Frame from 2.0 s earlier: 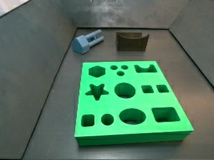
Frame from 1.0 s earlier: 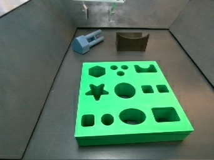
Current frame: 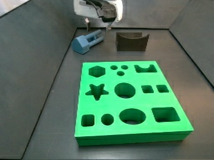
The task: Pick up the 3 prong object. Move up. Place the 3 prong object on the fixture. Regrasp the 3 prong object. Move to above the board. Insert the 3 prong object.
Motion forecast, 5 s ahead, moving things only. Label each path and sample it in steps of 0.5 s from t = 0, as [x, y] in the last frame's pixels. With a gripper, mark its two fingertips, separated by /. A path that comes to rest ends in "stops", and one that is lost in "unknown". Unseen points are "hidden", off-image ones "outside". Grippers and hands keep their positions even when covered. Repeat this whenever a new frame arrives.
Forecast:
blue 3 prong object: [87, 42] [87, 42] [86, 42] [85, 41] [85, 41] [84, 35] [83, 26] [83, 14] [84, 6] [92, 1] [111, 0]
gripper: [107, 36]/[91, 32] [105, 42]/[91, 37] [105, 44]/[92, 38] [101, 42]/[95, 40] [100, 42]/[94, 39] [99, 37]/[94, 35] [99, 29]/[93, 26] [99, 15]/[93, 13] [99, 1]/outside outside outside

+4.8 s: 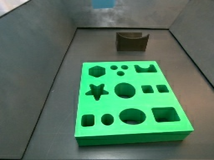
blue 3 prong object: [104, 0] [119, 0] [127, 0] hidden hidden [137, 11] [136, 24] [137, 30] stops
gripper: outside outside [132, 1]/[122, 2] [139, 2]/[129, 2] [138, 10]/[128, 10] [136, 28]/[127, 28] [136, 41]/[128, 41] [141, 41]/[123, 41] [144, 29]/[125, 29] [148, 15]/[127, 15] outside

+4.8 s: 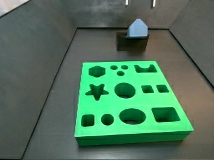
blue 3 prong object: [137, 31] [137, 31] [137, 31] [137, 31] [137, 31] [137, 31] [137, 31] [137, 31] [137, 31] [139, 26] [142, 18]
gripper: [153, 7]/[130, 6] outside outside outside outside outside outside [151, 3]/[127, 2] [147, 21]/[125, 21] [145, 34]/[124, 35] [144, 27]/[134, 27]

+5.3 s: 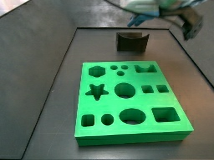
blue 3 prong object: [144, 12] hidden hidden hidden hidden hidden hidden hidden hidden [129, 10] [126, 21]
gripper: [149, 17]/[139, 17] outside outside outside outside outside outside outside outside outside [135, 9]/[123, 5]

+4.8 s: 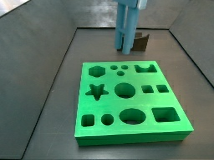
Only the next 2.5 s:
blue 3 prong object: [127, 18] [125, 25] [123, 32] [122, 37] [123, 41] [122, 48]
gripper: [136, 6]/[124, 2] [133, 19]/[121, 14] [130, 28]/[120, 23] [128, 34]/[118, 29] [129, 37]/[119, 31] [128, 44]/[119, 38]

